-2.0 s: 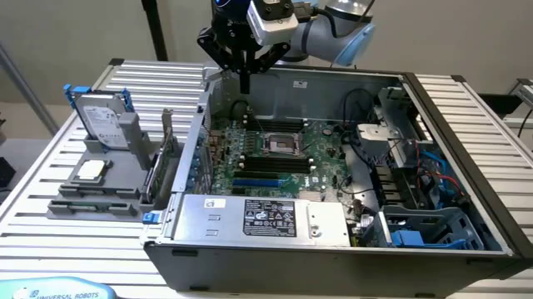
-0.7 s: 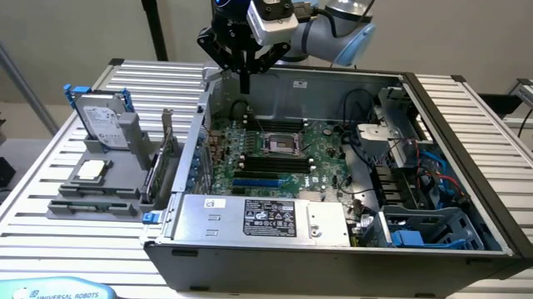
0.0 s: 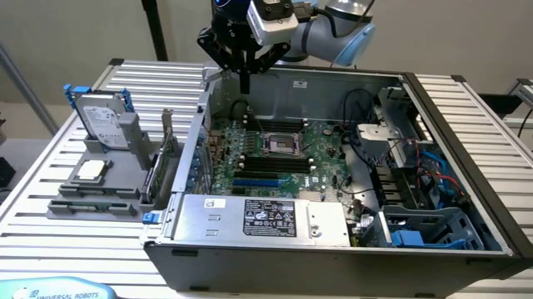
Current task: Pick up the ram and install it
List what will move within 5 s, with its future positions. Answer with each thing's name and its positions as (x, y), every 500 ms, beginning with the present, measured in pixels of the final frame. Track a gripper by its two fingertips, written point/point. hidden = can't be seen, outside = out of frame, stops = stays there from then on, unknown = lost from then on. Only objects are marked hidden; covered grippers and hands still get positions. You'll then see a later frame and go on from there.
gripper: (246, 90)/(246, 90) (246, 90)/(245, 90) (239, 91)/(239, 91) (225, 94)/(225, 94) (211, 96)/(211, 96) (198, 99)/(198, 99) (185, 102)/(184, 102) (171, 104)/(171, 104) (157, 107)/(157, 107) (143, 109)/(143, 109) (129, 111)/(128, 111)

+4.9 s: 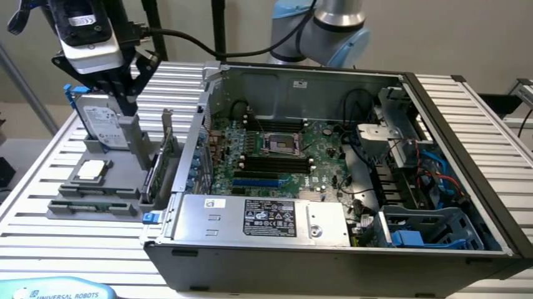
gripper: (132, 111)/(131, 111) (118, 113)/(117, 113) (104, 115)/(103, 115) (90, 117)/(90, 117) (79, 120)/(79, 120) (72, 122)/(71, 121) (66, 123)/(65, 123) (61, 125)/(61, 125) stops

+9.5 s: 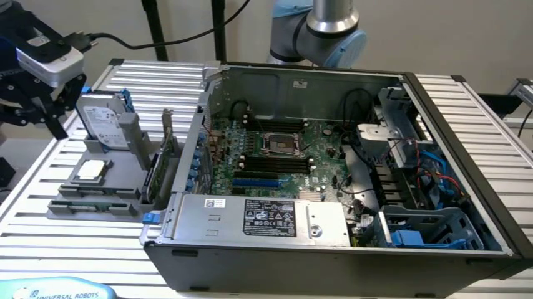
gripper: (62, 134)/(62, 134) (63, 135)/(62, 135) (63, 137)/(62, 137) (63, 138)/(63, 138) (64, 140)/(64, 140) (64, 141)/(64, 141) (65, 143)/(65, 143) (66, 144)/(65, 144) (66, 146)/(66, 146) (67, 148)/(67, 148) (68, 150)/(68, 150)

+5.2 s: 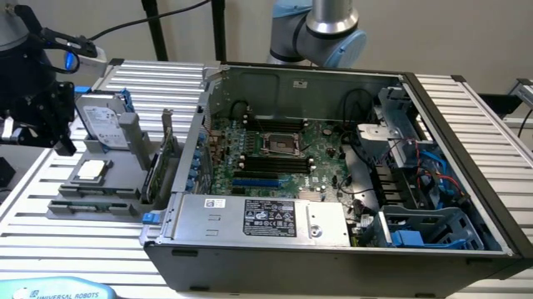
gripper: (68, 151)/(68, 152) (69, 154)/(69, 155) (71, 158)/(71, 159) (77, 158)/(70, 168) (80, 161)/(71, 174) (81, 165)/(73, 178) (83, 170)/(75, 183) (85, 174)/(77, 187) (86, 177)/(79, 190) (88, 181)/(81, 194) (89, 186)/(82, 199)

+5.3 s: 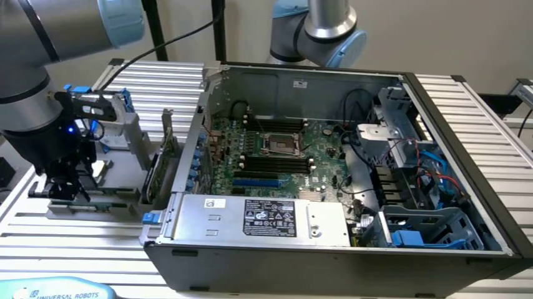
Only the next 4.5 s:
gripper: (90, 188)/(83, 201) (92, 192)/(85, 205) (93, 194)/(87, 207) (95, 197)/(88, 209) (96, 198)/(89, 211) stops

